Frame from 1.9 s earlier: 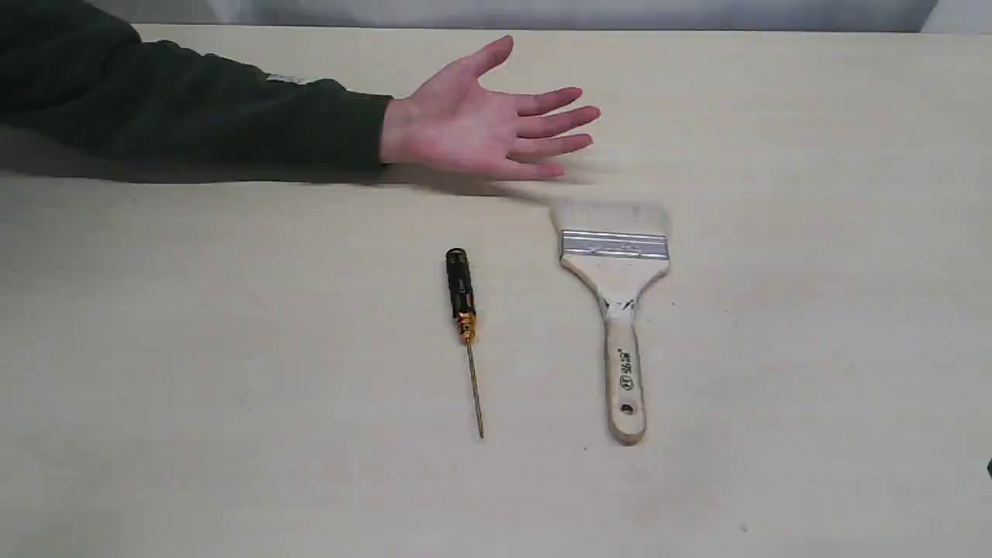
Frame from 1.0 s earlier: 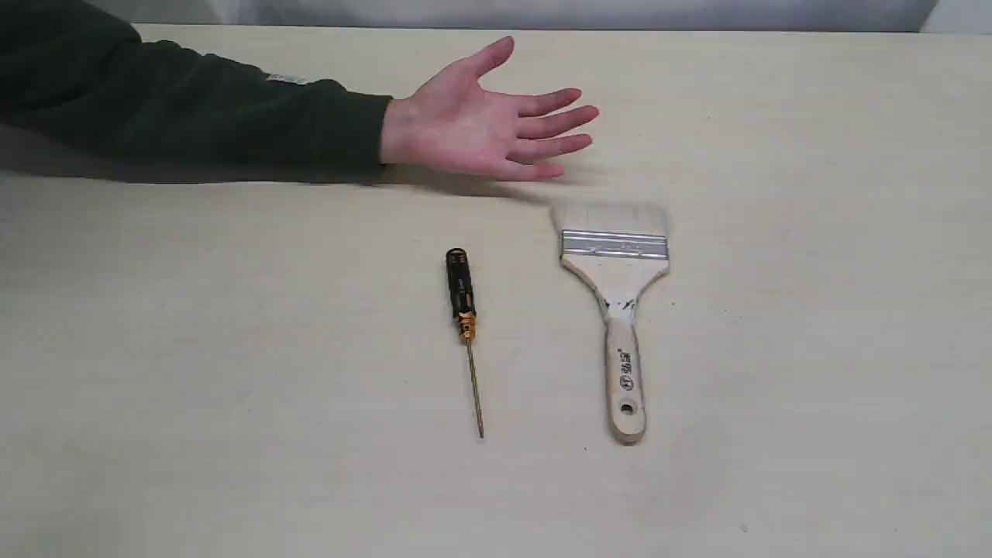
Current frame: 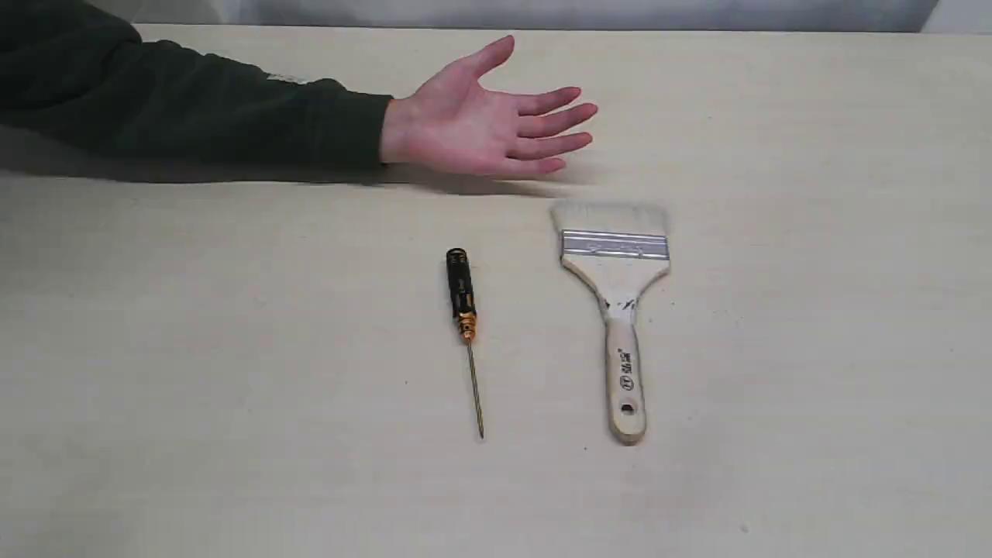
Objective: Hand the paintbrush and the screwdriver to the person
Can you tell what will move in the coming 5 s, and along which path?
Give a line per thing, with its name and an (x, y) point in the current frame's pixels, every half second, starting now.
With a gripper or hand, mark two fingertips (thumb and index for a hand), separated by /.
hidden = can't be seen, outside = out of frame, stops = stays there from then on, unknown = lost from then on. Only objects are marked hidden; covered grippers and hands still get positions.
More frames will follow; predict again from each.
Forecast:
robot's right gripper: outside outside outside (611, 208)/(616, 207) (561, 268)/(618, 258) (580, 313)/(638, 305) (583, 310)/(641, 306) (585, 332)/(643, 329) (594, 333)/(640, 329) (594, 336)/(640, 329) (588, 339)/(635, 331)

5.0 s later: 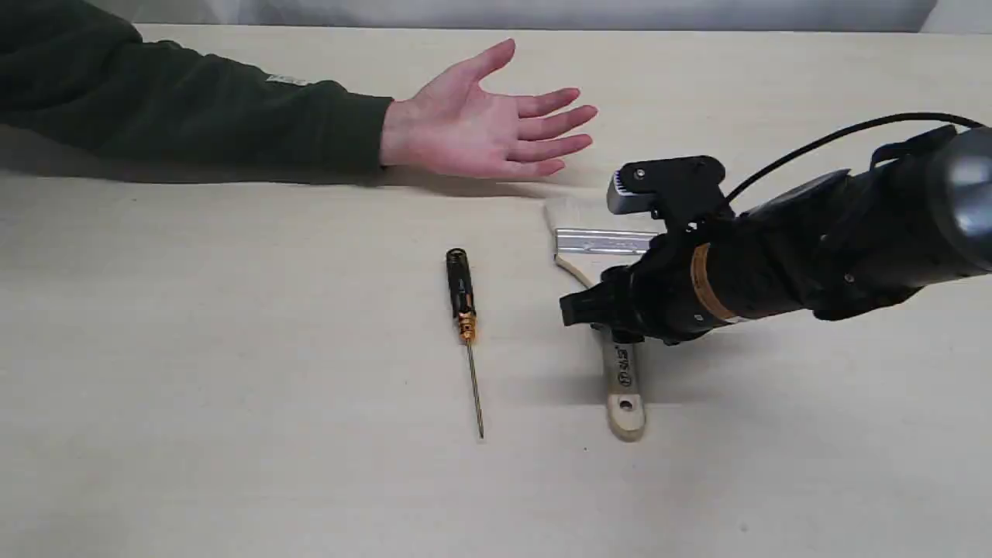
wide wooden paintbrush: (612, 307) (603, 305) (640, 330) (642, 329) (592, 197) (558, 95) (524, 72) (503, 95) (392, 65) (154, 125) (8, 353)
person's hand: (511, 43)/(577, 91) (510, 42)/(577, 90) (510, 42)/(577, 90) (510, 42)/(577, 90) (511, 43)/(577, 91) (513, 46)/(581, 98) (511, 50)/(583, 98) (503, 59)/(579, 94) (496, 65)/(573, 90) outside (74, 333)/(43, 412)
robot's right gripper: (588, 339)/(635, 331) (596, 340)/(624, 335) (637, 355)/(665, 352) (636, 342)/(663, 338) (597, 232)/(624, 229) (552, 66)/(579, 67) (506, 80)/(530, 83) (488, 89)/(528, 95) (466, 83)/(506, 90) (496, 204)/(537, 206) (435, 259)/(482, 249)

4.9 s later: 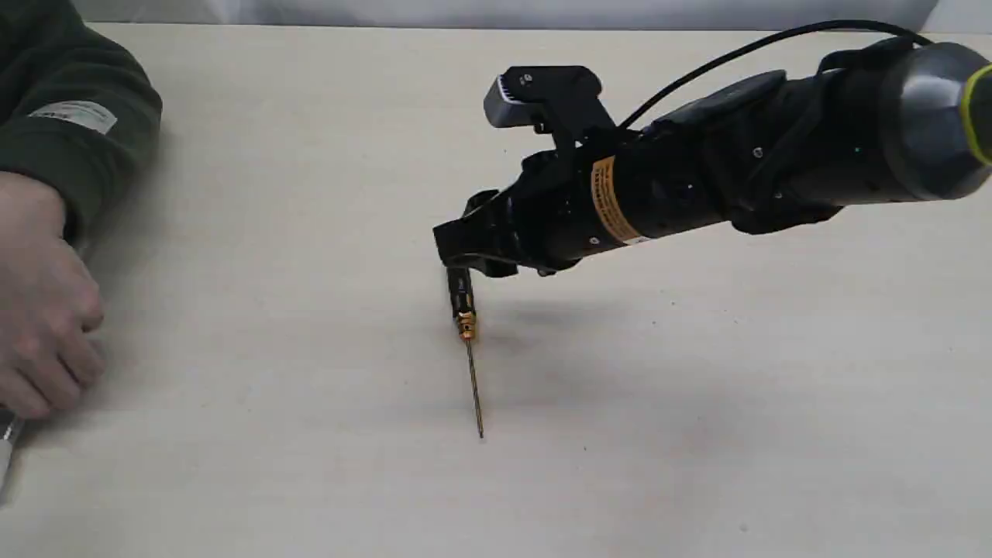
black and gold screwdriver: (467, 333) (467, 333) (467, 333) (467, 333) (470, 333) (474, 332) (468, 339) (463, 347) (460, 351) (478, 321) (498, 208)
person's hand: (74, 333)/(43, 412) outside (513, 57)/(587, 110) stops
robot's right gripper: (440, 250)/(486, 241) (443, 290)/(489, 280) (449, 293)/(494, 283) (439, 270)/(486, 263) (431, 292)/(476, 287) (409, 294)/(451, 288) (411, 314)/(452, 307) (416, 334)/(454, 328) (427, 332)/(446, 329) (449, 313)/(467, 308) (456, 187)/(476, 183)

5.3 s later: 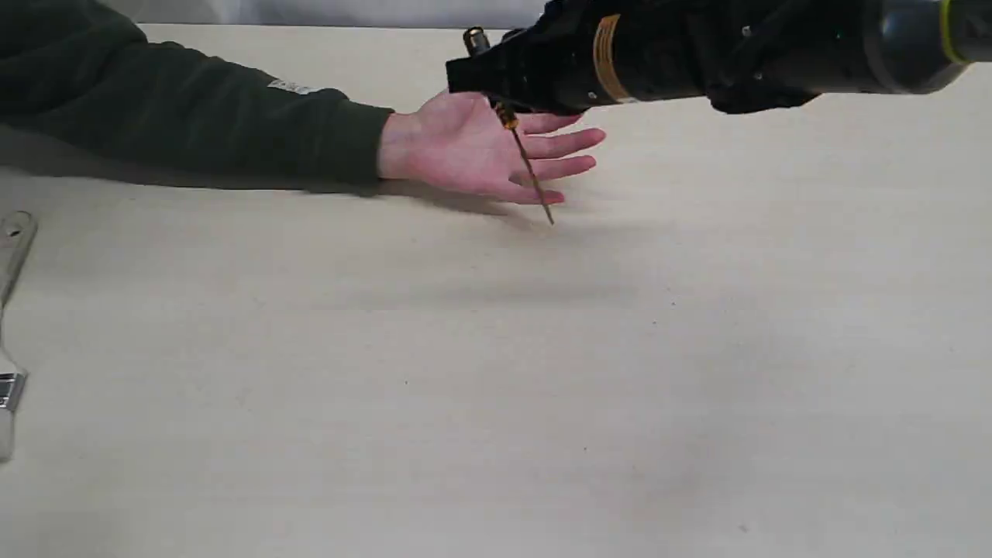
black and gold screwdriver: (505, 116) (504, 146) (502, 177) (364, 71) (201, 188) (63, 326) (52, 327) (42, 329) stops
person's hand: (516, 64)/(583, 112) (508, 71)/(572, 117) (499, 78)/(561, 122) (388, 17)/(419, 33) (210, 177)/(226, 212) (54, 349)/(62, 408) outside outside outside outside outside
robot's right gripper: (473, 85)/(494, 83) (497, 106)/(516, 104) (492, 94)/(530, 91) (550, 27)/(595, 22) (730, 50)/(738, 49) (881, 194)/(888, 192) (923, 287)/(929, 284) (967, 295)/(975, 291) (967, 295)/(976, 290) (970, 293)/(979, 289) outside

